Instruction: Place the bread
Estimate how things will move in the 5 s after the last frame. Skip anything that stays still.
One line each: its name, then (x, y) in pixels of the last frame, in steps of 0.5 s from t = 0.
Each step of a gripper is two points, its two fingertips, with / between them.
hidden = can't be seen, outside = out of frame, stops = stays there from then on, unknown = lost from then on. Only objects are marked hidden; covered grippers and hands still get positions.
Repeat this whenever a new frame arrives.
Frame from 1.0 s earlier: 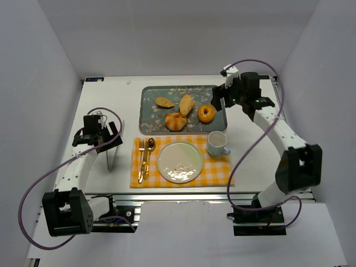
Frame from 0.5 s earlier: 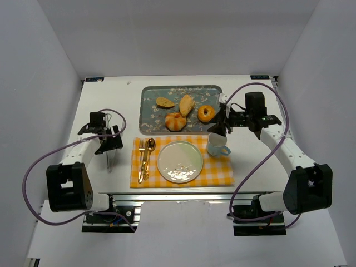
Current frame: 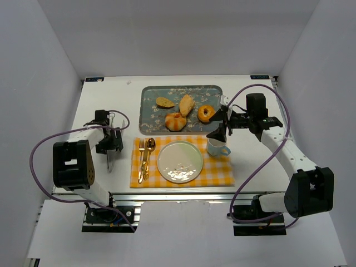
metal tongs: (113, 145) (116, 137) (131, 106) (141, 105) (144, 104) (145, 107) (148, 112) (146, 125) (154, 157) (158, 160) (153, 147)
seeded bread slice: (165, 102) (165, 102) (165, 102) (165, 102) (166, 103) (166, 103) (164, 104) (166, 111) (178, 143) (186, 156) (187, 156)
robot's left gripper: (106, 153)/(119, 150) (116, 148)/(116, 148) (132, 112)/(136, 110) (145, 110)/(150, 107) (142, 110)/(148, 107) (143, 112)/(149, 109) (151, 115)/(151, 115) (148, 122)/(148, 121) (157, 162)/(158, 162) (157, 166)/(162, 164) (152, 150)/(157, 147)

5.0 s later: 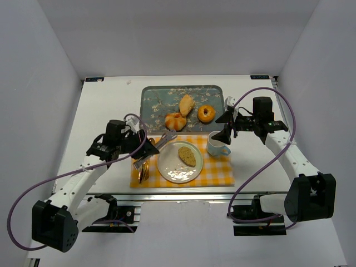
metal tongs: (155, 149) (146, 132) (151, 128) (154, 130) (152, 126) (147, 136) (149, 157) (149, 163) (142, 153) (123, 131) (118, 136)
round striped bread roll: (175, 122) (175, 122) (175, 122) (175, 122) (171, 117) (168, 123) (174, 143) (174, 151) stops
robot's left gripper: (153, 153)/(159, 151) (148, 131)/(154, 127) (151, 133)/(156, 128) (155, 135)/(157, 132) (155, 129)/(155, 129) (150, 138)/(150, 138) (151, 163)/(151, 162) (149, 172)/(153, 167) (145, 161)/(148, 158) (127, 136)/(130, 135) (116, 141)/(118, 142)

